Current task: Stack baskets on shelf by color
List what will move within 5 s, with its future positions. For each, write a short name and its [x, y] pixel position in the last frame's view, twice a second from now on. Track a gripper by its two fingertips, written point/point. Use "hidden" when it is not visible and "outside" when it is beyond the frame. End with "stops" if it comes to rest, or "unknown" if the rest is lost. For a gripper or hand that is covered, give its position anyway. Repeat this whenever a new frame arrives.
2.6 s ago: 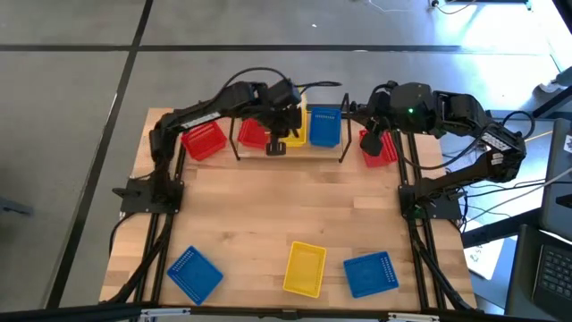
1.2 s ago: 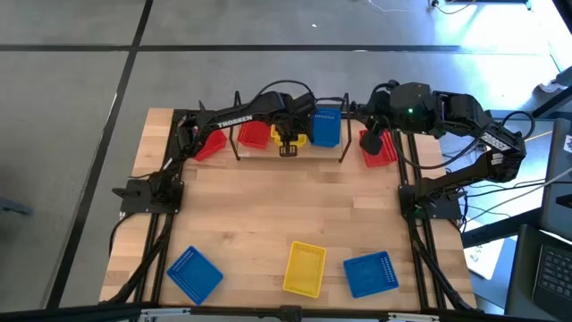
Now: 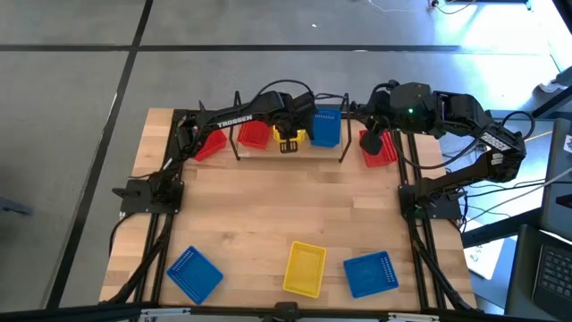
red plastic basket: [378, 148] [378, 148] [378, 148] [378, 148] [378, 148] [377, 144] [376, 141] [377, 142] [379, 140] [374, 136] [359, 137]
robot's left gripper: [292, 128]/[293, 132] [294, 128]/[295, 132] [290, 133]/[291, 137] [290, 145]/[291, 149] [291, 150]/[292, 154] stops
robot's right gripper: [353, 117]/[356, 112] [356, 122]/[358, 117] [378, 143]/[380, 139] [373, 166]/[377, 164] [366, 162]/[370, 160] [369, 160]/[372, 158] [367, 159]/[370, 157] [367, 158]/[371, 157] [372, 164]/[373, 164] [385, 154]/[385, 153] [382, 140]/[382, 140]

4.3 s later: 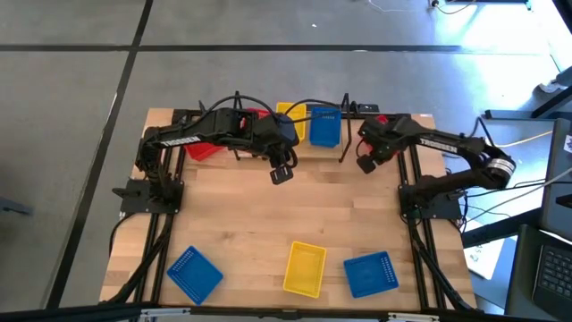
red plastic basket: [380, 135] [365, 136] [350, 138] [336, 156] [335, 155] [335, 154] [335, 154] [334, 153] [329, 154] [313, 147] [291, 133]
robot's left gripper: [291, 152]/[292, 157] [291, 153]/[292, 157] [286, 157]/[287, 161] [305, 158]/[303, 163] [310, 162]/[308, 166] [315, 159]/[312, 162] [316, 158]/[314, 161] [317, 162]/[317, 162] [311, 165]/[311, 165] [291, 162]/[291, 162] [267, 141]/[267, 141]
robot's right gripper: [377, 160]/[377, 160] [389, 141]/[389, 141] [368, 153]/[368, 153] [357, 164]/[357, 164] [355, 160]/[355, 160] [354, 160]/[354, 160] [355, 159]/[355, 159] [354, 159]/[353, 158] [350, 157]/[347, 152] [346, 162]/[343, 155] [344, 151]/[342, 143]

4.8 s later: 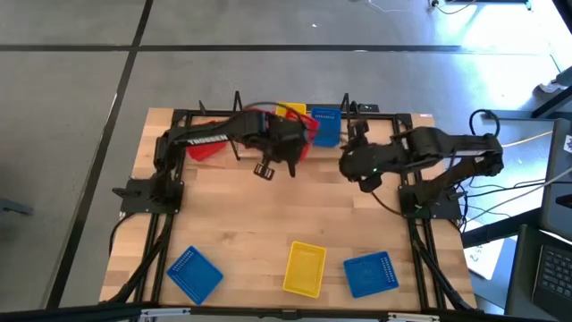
red plastic basket: [298, 135] [280, 130] [263, 125] stops
robot's left gripper: [281, 151]/[281, 151] [260, 133]/[260, 133] [255, 132]/[255, 132] [254, 136]/[254, 136] [260, 133]/[259, 136] [261, 134]/[260, 138] [273, 159]/[274, 163] [270, 197]/[270, 202] [259, 226]/[258, 232] [256, 231]/[256, 237] [256, 231]/[256, 237]
robot's right gripper: [343, 156]/[341, 148] [345, 149]/[343, 140] [345, 149]/[343, 140] [345, 149]/[343, 140] [344, 149]/[343, 140] [344, 150]/[344, 141] [353, 178]/[351, 169] [347, 206]/[346, 198] [329, 238]/[329, 230] [316, 252]/[315, 245] [314, 252]/[314, 245]

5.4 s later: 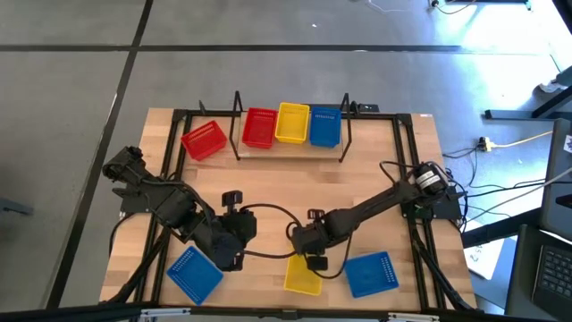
yellow plastic basket: [305, 267] [305, 258] [302, 236] [298, 210] [295, 171] [295, 120] [299, 109] [295, 114] [296, 119] [296, 126] [296, 128]
robot's left gripper: [256, 230]/[256, 236] [256, 230]/[256, 236] [257, 229]/[257, 235] [254, 217]/[255, 223] [252, 207]/[253, 213] [256, 164]/[258, 169] [255, 148]/[258, 152] [254, 144]/[257, 149] [254, 145]/[257, 149] [254, 147]/[257, 151] [244, 163]/[247, 167]
robot's right gripper: [308, 247]/[308, 240] [306, 239]/[306, 234] [303, 229]/[303, 229] [295, 206]/[295, 206] [299, 150]/[299, 150] [302, 96]/[302, 96] [301, 91]/[301, 91] [297, 97]/[297, 97] [299, 102]/[299, 102] [298, 105]/[299, 101] [302, 119]/[301, 114]

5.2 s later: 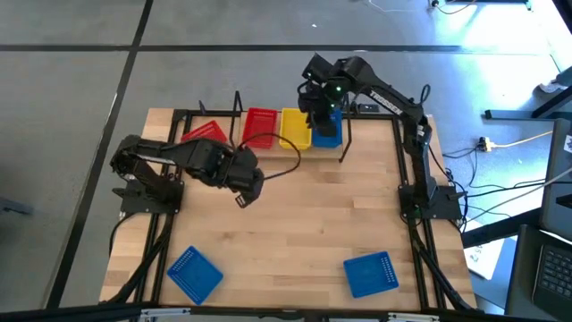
blue plastic basket: [371, 274] [371, 274] [371, 274] [371, 274] [371, 274] [371, 273] [369, 273] [350, 264] [327, 236] [322, 190] [325, 138]
robot's left gripper: [242, 173]/[244, 178] [230, 207]/[232, 212] [221, 224]/[222, 229] [220, 225]/[222, 230] [222, 222]/[224, 227] [222, 222]/[224, 227] [222, 222]/[224, 227] [223, 223]/[224, 228] [225, 228]/[226, 233] [232, 215]/[234, 220] [239, 197]/[242, 202]
robot's right gripper: [308, 129]/[306, 124] [314, 170]/[311, 165] [344, 226]/[342, 220] [369, 256]/[367, 250] [369, 260]/[367, 255] [369, 259]/[367, 253] [364, 262]/[362, 257] [355, 259]/[355, 259] [326, 233]/[326, 233] [328, 176]/[328, 176] [331, 130]/[331, 130]

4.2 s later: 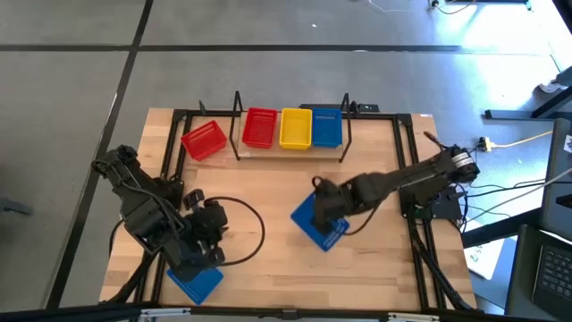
blue plastic basket: [320, 221] [323, 169] [326, 117] [327, 109] [326, 113] [324, 120] [323, 127] stops
robot's left gripper: [227, 224]/[229, 229] [236, 207]/[238, 212] [241, 191]/[244, 196] [243, 185]/[245, 190] [244, 183]/[246, 188] [244, 183]/[246, 188] [243, 183]/[246, 188] [243, 186]/[245, 190] [235, 196]/[238, 200] [212, 226]/[213, 231] [206, 249]/[205, 255]
robot's right gripper: [326, 212]/[326, 212] [327, 156]/[327, 156] [334, 114]/[334, 114] [329, 114]/[329, 114] [339, 113]/[339, 113] [336, 124]/[336, 124] [333, 124]/[336, 123] [333, 123]/[336, 123] [334, 120]/[337, 118] [327, 143]/[329, 140] [327, 181]/[328, 177]

